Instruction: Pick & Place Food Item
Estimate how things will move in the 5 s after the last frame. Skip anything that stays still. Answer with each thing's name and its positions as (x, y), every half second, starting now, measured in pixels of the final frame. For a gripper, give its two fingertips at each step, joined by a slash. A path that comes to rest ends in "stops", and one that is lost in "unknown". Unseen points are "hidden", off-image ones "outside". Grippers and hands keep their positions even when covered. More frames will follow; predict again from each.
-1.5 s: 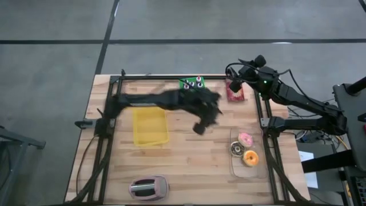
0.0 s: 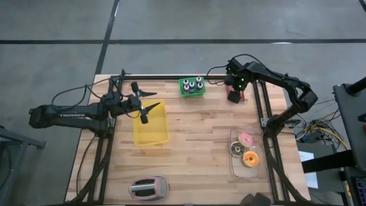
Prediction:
red snack packet: (235, 90) (235, 90) (235, 90) (235, 91) (235, 91) (232, 95) (231, 97) (230, 98) (230, 98) (230, 98) (227, 102)
robot's right gripper: (232, 97)/(234, 91) (230, 94)/(233, 90) (233, 92)/(233, 92) (237, 94)/(237, 94) (234, 98)/(234, 98) (233, 102)/(233, 102) (221, 108)/(221, 107) (223, 99)/(223, 99) (226, 97)/(226, 97) (226, 101)/(226, 101) (225, 105)/(225, 105)

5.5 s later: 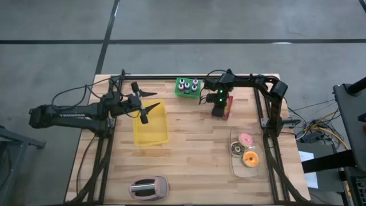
red snack packet: (224, 107) (214, 115) (212, 116) (212, 115) (212, 115) (212, 115) (212, 115) (212, 115) (210, 115) (206, 116) (203, 116)
robot's right gripper: (218, 114)/(218, 113) (209, 124)/(209, 124) (203, 117)/(203, 117) (203, 132)/(203, 130) (207, 146)/(209, 137) (207, 136)/(209, 126) (212, 132)/(213, 124) (213, 130)/(213, 126) (213, 126)/(213, 125) (209, 121)/(209, 121) (206, 119)/(206, 118)

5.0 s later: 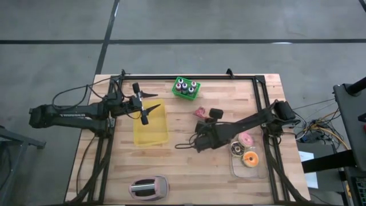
red snack packet: (203, 116) (197, 117) (192, 117) (188, 116) (184, 114) (181, 113) (179, 113) (178, 113) (174, 111) (165, 106) (156, 101)
robot's left gripper: (158, 95)/(160, 104) (159, 97)/(161, 106) (159, 98)/(161, 108) (160, 102)/(161, 112) (164, 108)/(163, 118) (175, 108)/(173, 116) (181, 107)/(179, 115) (180, 113)/(179, 113) (179, 114)/(179, 114) (175, 109)/(175, 109) (157, 100)/(157, 101)
robot's right gripper: (206, 119)/(206, 118) (200, 115)/(200, 115) (199, 113)/(199, 113) (191, 111)/(191, 111) (188, 107)/(188, 107) (187, 106)/(187, 106) (185, 105)/(186, 105) (185, 106)/(185, 106) (184, 105)/(185, 103) (187, 102)/(192, 94) (194, 106)/(199, 97)

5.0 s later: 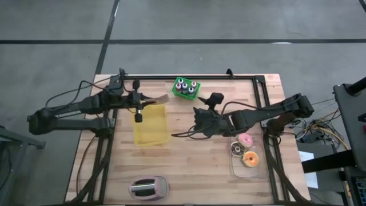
red snack packet: (156, 101) (152, 105) (150, 110) (149, 117) (149, 123) (150, 126) (150, 127) stops
robot's left gripper: (157, 100)/(157, 101) (152, 104)/(152, 104) (148, 107)/(149, 107) (149, 114)/(149, 114) (150, 119)/(150, 119) (151, 122)/(151, 123) (150, 121)/(151, 123) (149, 119)/(151, 122) (146, 115)/(150, 122) (148, 105)/(151, 113) (149, 104)/(152, 112)
robot's right gripper: (194, 106)/(199, 97) (209, 104)/(215, 95) (219, 101)/(224, 92) (219, 99)/(224, 90) stops

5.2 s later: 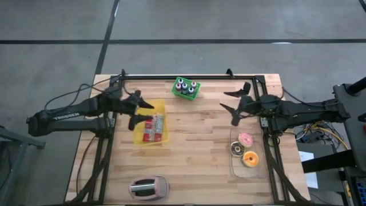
robot's left gripper: (154, 108)/(154, 118) (137, 107)/(135, 118) (137, 110)/(135, 121) (139, 111)/(138, 121) (139, 116)/(136, 128) (139, 100)/(140, 110) (139, 108)/(138, 119) (143, 112)/(141, 122) (144, 108)/(145, 118) stops
robot's right gripper: (219, 102)/(223, 92) (238, 110)/(238, 99) (235, 114)/(235, 104) (236, 113)/(236, 102) (235, 110)/(236, 100) (235, 106)/(238, 96) (233, 110)/(235, 101) (235, 113)/(236, 104) (232, 116)/(233, 107) stops

